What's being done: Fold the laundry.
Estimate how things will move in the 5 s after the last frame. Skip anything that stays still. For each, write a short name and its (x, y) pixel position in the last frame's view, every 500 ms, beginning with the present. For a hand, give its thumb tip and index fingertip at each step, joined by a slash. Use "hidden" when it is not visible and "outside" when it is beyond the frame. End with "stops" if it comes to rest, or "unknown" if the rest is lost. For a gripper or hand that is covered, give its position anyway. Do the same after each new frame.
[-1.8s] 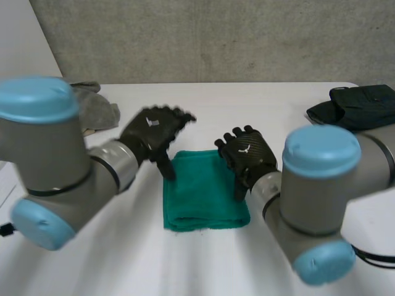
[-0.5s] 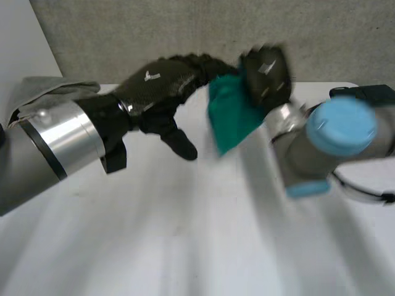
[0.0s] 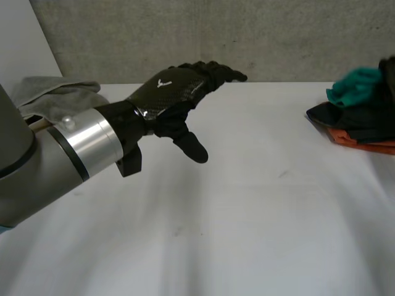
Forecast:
folded green cloth: (365, 88) (369, 101) stops
gray towel: (65, 104) (65, 104) (65, 104) (67, 104) (54, 69) (213, 196) (216, 205) (217, 208) (217, 208) (217, 207) (216, 188)
left robot hand: (204, 160)/(246, 78) (210, 165)/(254, 84) (138, 35)/(176, 0) (70, 94)/(84, 73) (34, 36)/(39, 22) (201, 159)/(215, 126) (178, 212)/(196, 159) (171, 213)/(185, 180) (163, 194)/(178, 163) (169, 202)/(186, 164) (156, 169)/(170, 140)
right robot hand: (386, 102)/(381, 64) outside outside (288, 181)/(268, 128) (292, 174)/(273, 119) (309, 157)/(297, 98) (290, 205)/(264, 151) (287, 212)/(249, 166) (273, 181)/(244, 153) (271, 171)/(252, 151) (275, 152)/(258, 129)

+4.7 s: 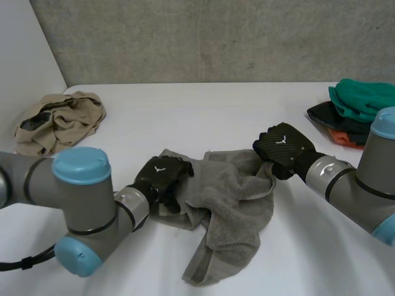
gray towel: (217, 207) (216, 174) (214, 142) (213, 129) (215, 146) (216, 163) (212, 130) (208, 84) (196, 84) (183, 94) (170, 105)
left robot hand: (177, 210)/(192, 174) (142, 142)/(155, 117) (108, 74)/(118, 61) (91, 52)/(99, 45) (101, 100)/(107, 91) (110, 147)/(114, 136) (111, 128)/(113, 115) (109, 92)/(111, 77) (100, 65)/(104, 51) (88, 41)/(95, 28) (77, 17)/(86, 5)
right robot hand: (277, 175)/(259, 154) (273, 137)/(257, 113) (269, 100)/(255, 71) (267, 88)/(254, 58) (269, 115)/(255, 87) (271, 143)/(255, 116) (267, 134)/(252, 108) (260, 116)/(248, 91) (268, 126)/(260, 104) (278, 143)/(275, 126) (289, 160)/(291, 147)

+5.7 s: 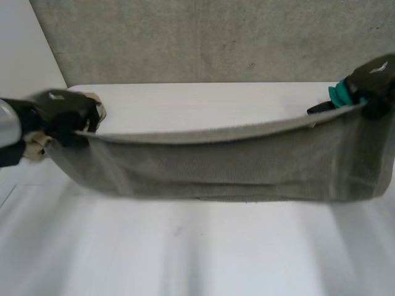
gray towel: (227, 159) (215, 147) (202, 123) (198, 168) (194, 203) (202, 204) (238, 200) (235, 203) (233, 211) stops
left robot hand: (84, 144)/(92, 131) (99, 144)/(106, 133) (109, 138)/(115, 127) (96, 173)/(105, 160) (84, 197)/(98, 174) (83, 184)/(106, 131) (93, 202)/(119, 147) (103, 201)/(130, 144) (118, 207)/(147, 149) (123, 211)/(152, 152) (126, 215)/(154, 154)
right robot hand: (368, 115)/(354, 100) (329, 123)/(318, 108) (304, 122)/(296, 107) (306, 141)/(295, 124) (310, 158)/(296, 135) (336, 173)/(316, 130) (358, 178)/(347, 159) (213, 205)/(196, 185) (284, 228)/(264, 203) (309, 225)/(290, 196) (307, 224)/(292, 194)

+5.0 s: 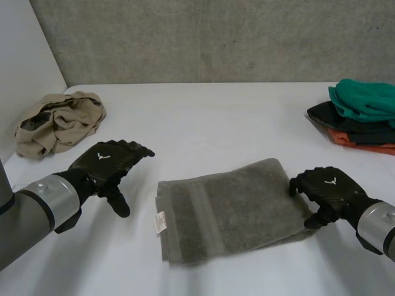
folded green cloth: (369, 101) (369, 101) (369, 101) (369, 101) (369, 101) (369, 101) (369, 101) (369, 101) (369, 101) (369, 106) (368, 113)
gray towel: (233, 212) (235, 212) (235, 212) (212, 218) (198, 223) (199, 223) (198, 223) (200, 199) (210, 143) (348, 57) (370, 96)
left robot hand: (126, 215)/(154, 154) (117, 207)/(144, 145) (122, 214)/(149, 152) (125, 212)/(151, 148) (152, 228)/(172, 162) (171, 226)/(187, 159) (180, 212)/(218, 143) (204, 223)/(266, 147) (191, 178)/(243, 96) (186, 133)/(222, 45) (196, 142)/(233, 55)
right robot hand: (307, 224)/(292, 194) (289, 196)/(269, 170) (304, 212)/(291, 191) (231, 232)/(213, 207) (204, 242)/(181, 199) (233, 237)/(204, 180) (227, 233)/(197, 182) (215, 212)/(201, 177) (227, 148)/(213, 117) (373, 69)/(358, 39) (394, 114)/(381, 76)

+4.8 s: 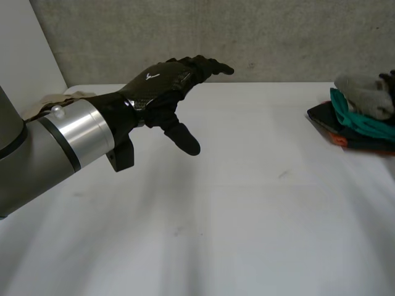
khaki shorts: (60, 124) hidden (60, 124) (80, 98) (143, 117) (226, 176) (227, 172) (229, 168) (232, 158) (194, 87) (191, 129)
left robot hand: (196, 152)/(233, 72) (195, 128)/(234, 31) (97, 136)/(111, 79) (78, 92)/(79, 66) (108, 100)/(116, 67) (137, 165)/(160, 104) (141, 161)/(157, 115) (144, 157)/(153, 127) (149, 145)/(151, 126) outside (113, 66)/(114, 42)
right robot hand: (394, 114)/(381, 76) outside (267, 186)/(243, 135) (273, 182)/(251, 129) (279, 182)/(260, 126) (284, 187)/(266, 128) (268, 173)/(249, 118) (252, 159)/(231, 108) (249, 131)/(228, 83) outside (280, 73)/(270, 44)

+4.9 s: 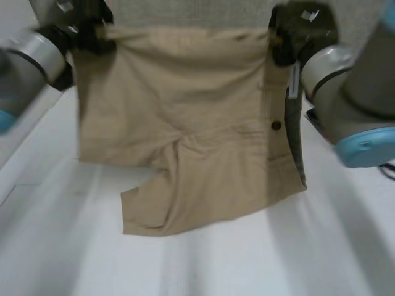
khaki shorts: (191, 126) (189, 141) (186, 155) (185, 154) (198, 180) (219, 196) (216, 136) (200, 114) (191, 154) (185, 191) (200, 202)
left robot hand: (111, 48)/(110, 26) (123, 137)/(133, 107) (134, 226)/(156, 188) (134, 214)/(148, 188) (127, 239)/(139, 224) (122, 236)/(134, 223) (135, 103)/(143, 88) (127, 90)/(134, 76) (115, 182)/(127, 170) (105, 224)/(119, 216) (111, 236)/(123, 228)
right robot hand: (281, 62)/(273, 34) (277, 118)/(257, 85) (274, 175)/(242, 136) (268, 171)/(243, 143) (283, 201)/(263, 183) (306, 212)/(289, 196) (291, 116)/(280, 92) (272, 96)/(260, 69) (286, 161)/(265, 135) (294, 227)/(264, 189) (300, 243)/(273, 208)

